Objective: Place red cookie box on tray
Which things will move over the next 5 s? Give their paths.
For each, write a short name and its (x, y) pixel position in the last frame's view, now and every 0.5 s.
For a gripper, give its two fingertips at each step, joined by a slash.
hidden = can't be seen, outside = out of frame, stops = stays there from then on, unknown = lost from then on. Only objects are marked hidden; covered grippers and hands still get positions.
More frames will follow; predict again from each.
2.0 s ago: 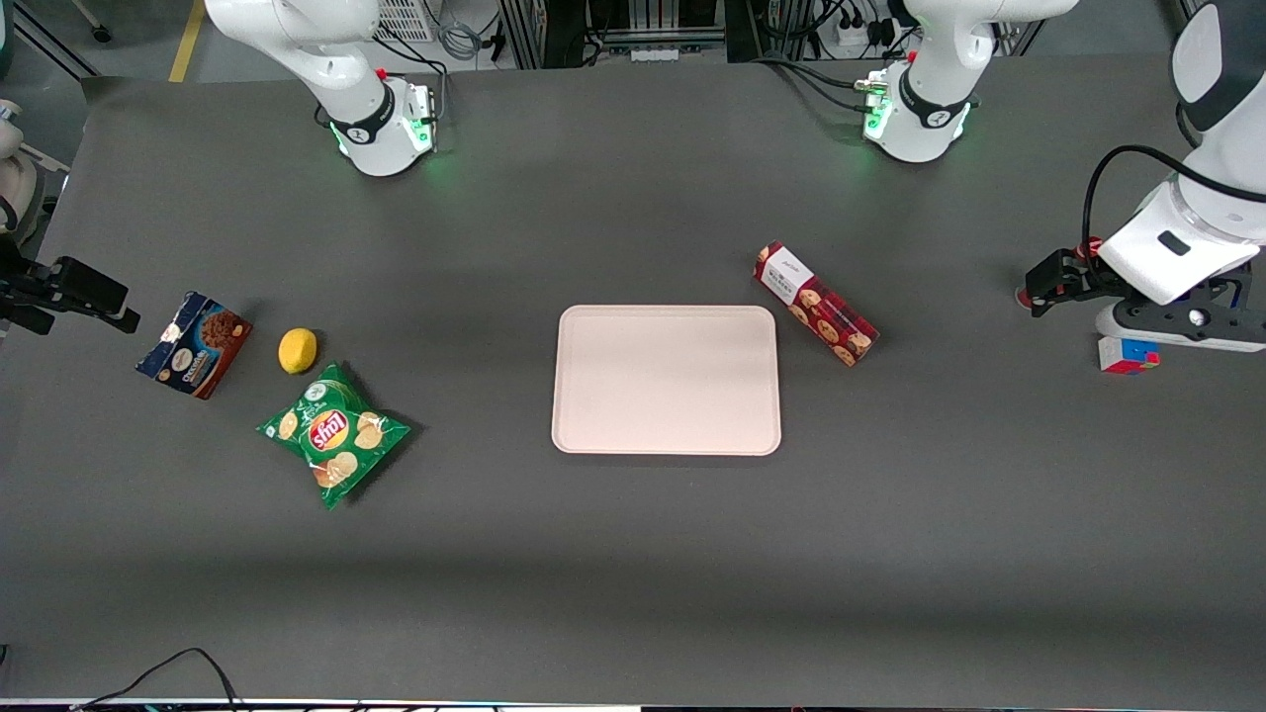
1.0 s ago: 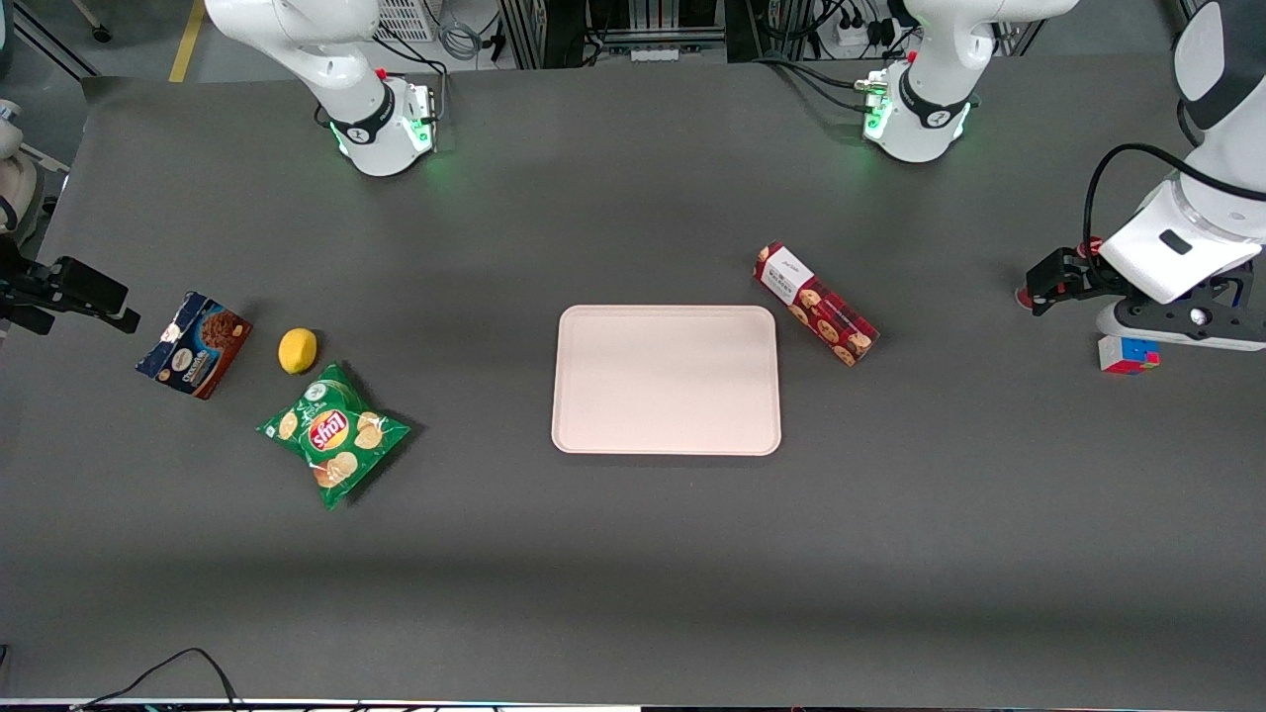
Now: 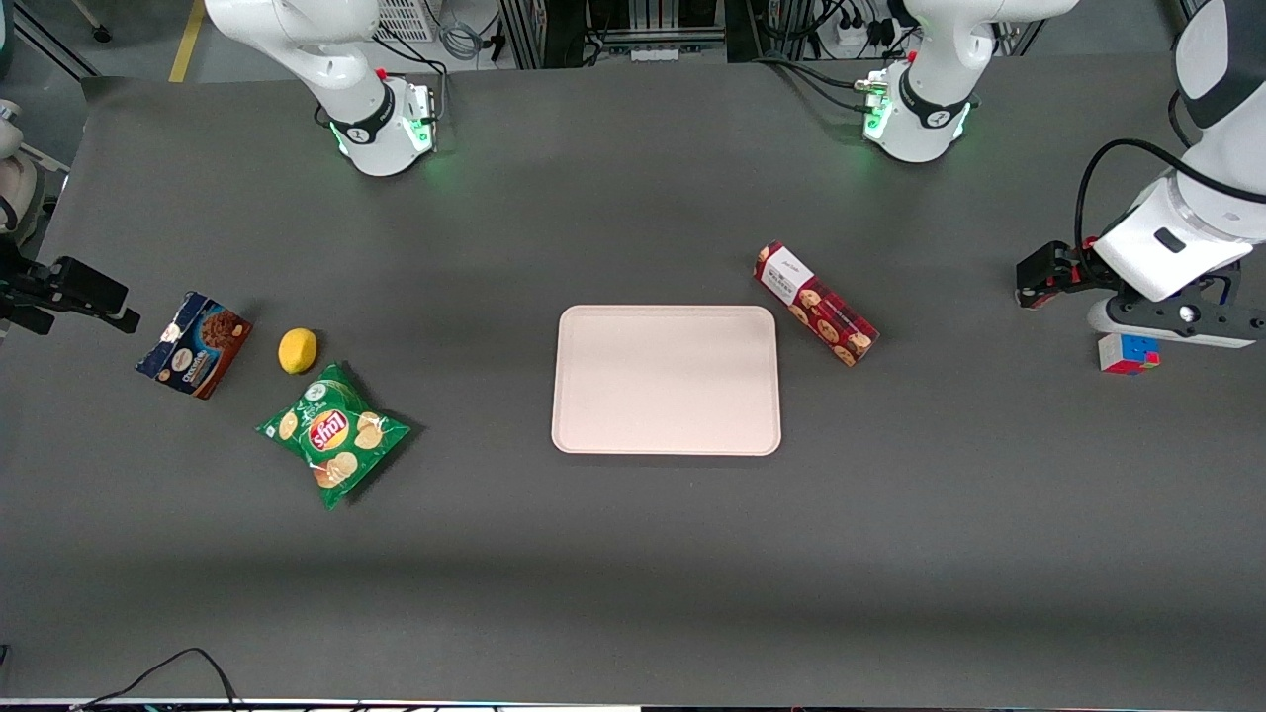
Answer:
gripper: (1027, 299)/(1108, 308) (1000, 290)/(1076, 292) (935, 289)/(997, 273) (875, 289)/(927, 267) (830, 282)/(877, 258) (816, 301)/(858, 279) (789, 302)/(829, 279) (795, 312)/(836, 291) (804, 319)/(840, 301) (810, 316)/(825, 309) (812, 324)/(827, 317)

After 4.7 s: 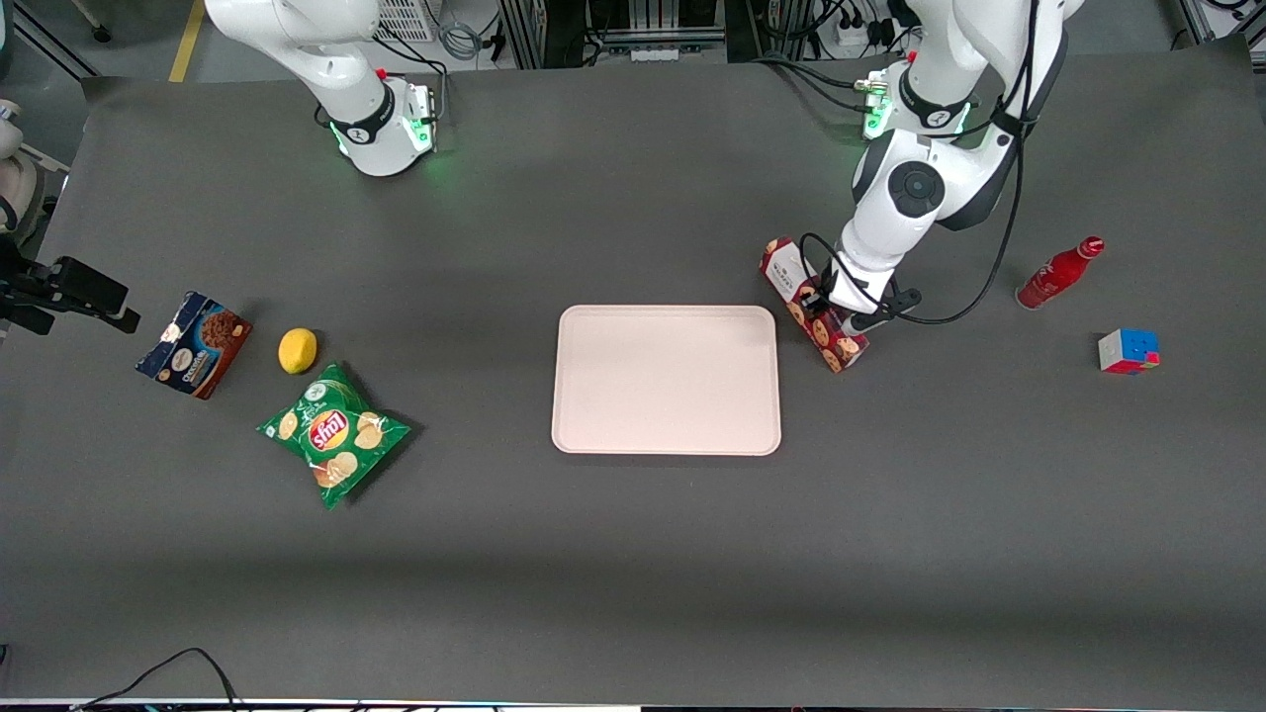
red cookie box: (813, 305) (837, 309) (885, 277) (832, 296) (779, 315) (756, 331) (750, 345) (745, 358) (742, 367) stops
gripper: (810, 317)/(824, 310) (833, 323)/(850, 317) (884, 290)/(905, 284) (839, 296)/(862, 295) (756, 315)/(776, 318) (736, 354)/(755, 356) (738, 363)/(756, 365) (735, 368)/(753, 370) (732, 377)/(750, 379) (731, 382)/(756, 384) (722, 382)/(773, 386)

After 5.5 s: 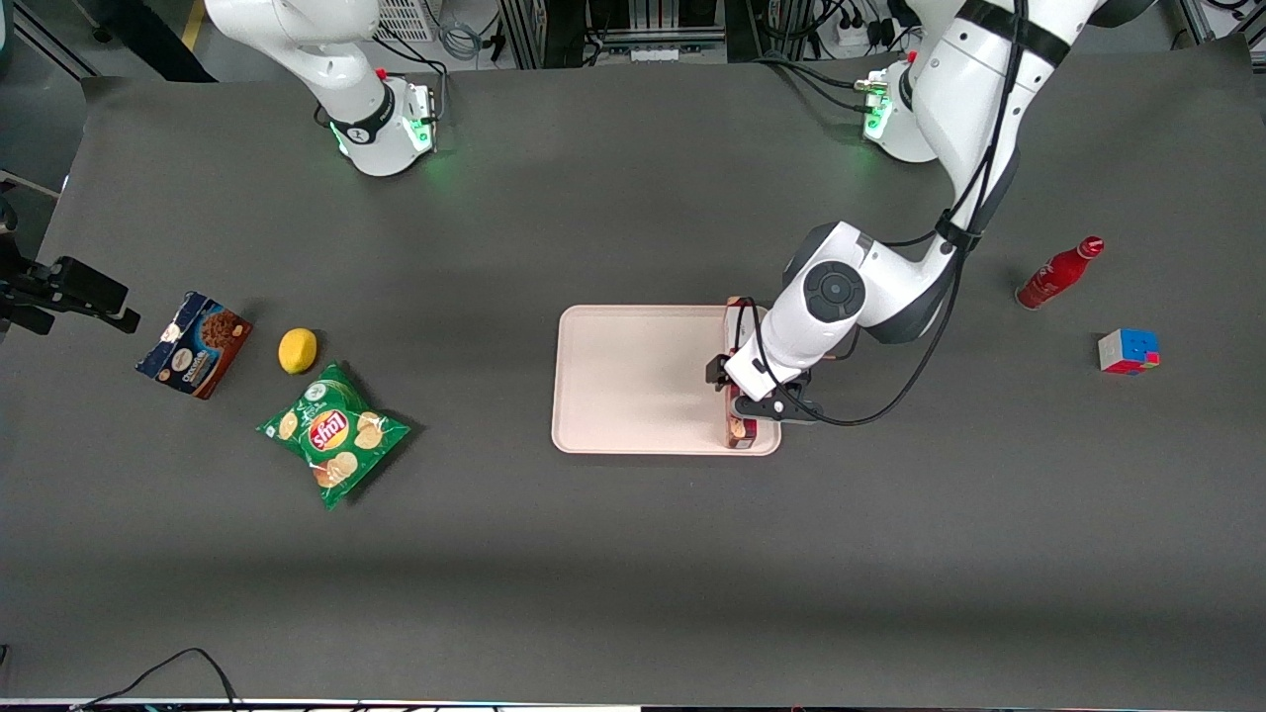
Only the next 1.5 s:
gripper: (721, 386)/(772, 390) (762, 365)/(822, 373) (882, 307)/(955, 312) (1009, 271)/(1091, 268)

